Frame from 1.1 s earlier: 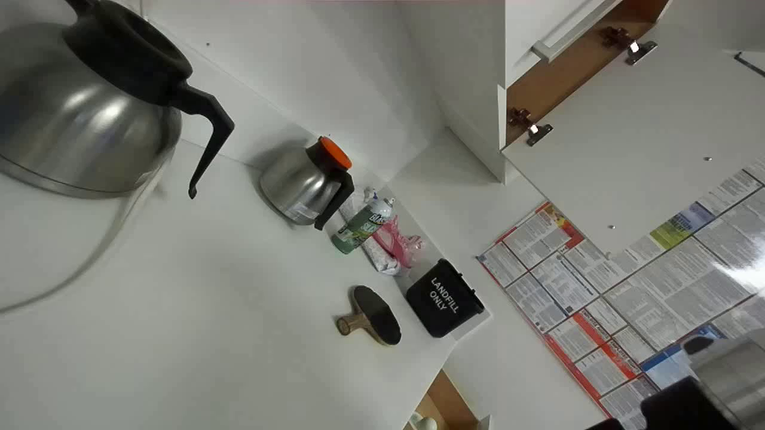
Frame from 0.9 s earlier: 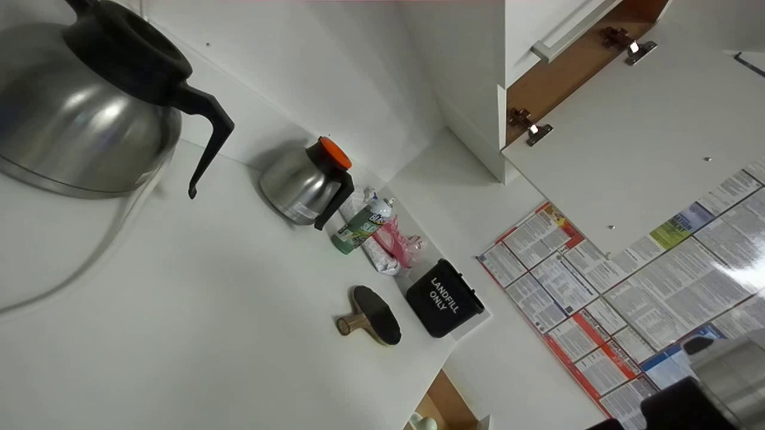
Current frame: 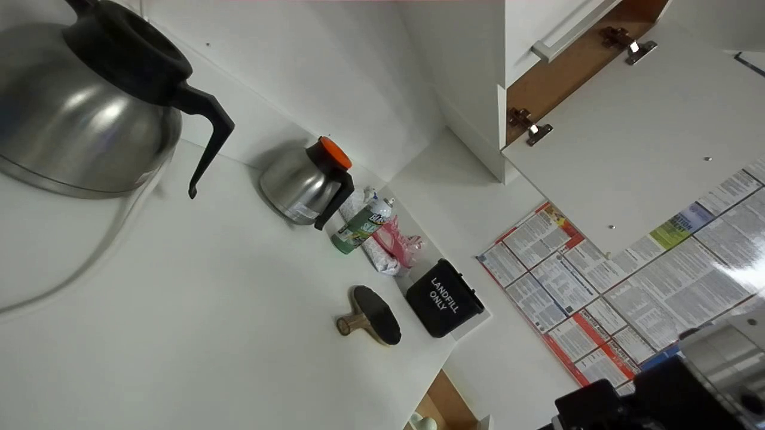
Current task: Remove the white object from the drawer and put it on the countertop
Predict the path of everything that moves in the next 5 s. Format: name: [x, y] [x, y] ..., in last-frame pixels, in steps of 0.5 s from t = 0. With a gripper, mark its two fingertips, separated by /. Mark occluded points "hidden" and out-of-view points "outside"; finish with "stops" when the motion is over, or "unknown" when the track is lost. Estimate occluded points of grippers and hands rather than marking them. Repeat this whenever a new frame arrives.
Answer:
gripper: outside outside/[518, 405] outside/[492, 417] outside/[491, 412] outside/[471, 398] outside/[447, 402] outside/[430, 409] outside/[430, 410] outside/[426, 412] outside/[425, 422] outside/[428, 426]

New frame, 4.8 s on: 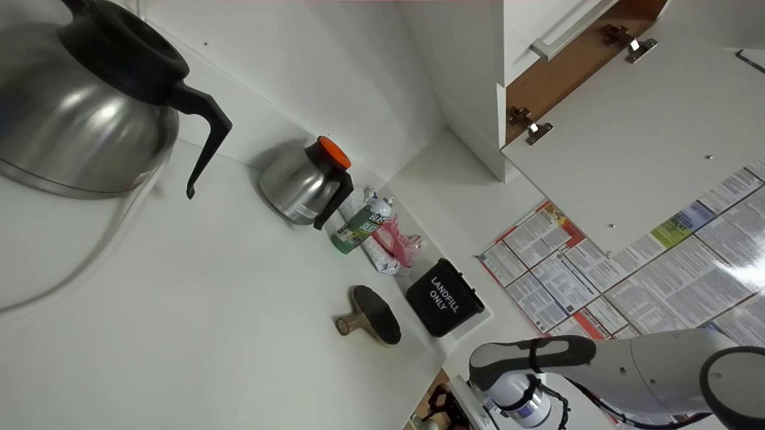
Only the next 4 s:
white round plastic object: [429, 426] hidden [478, 429] [497, 423] [491, 403] [451, 405] [403, 399] [364, 400] [341, 400]
gripper: outside/[426, 423] outside outside/[471, 427] outside/[501, 414] [506, 400]/[491, 387] [466, 399]/[448, 393] [420, 383]/[399, 386] [378, 384]/[355, 395] [364, 370]/[328, 387]

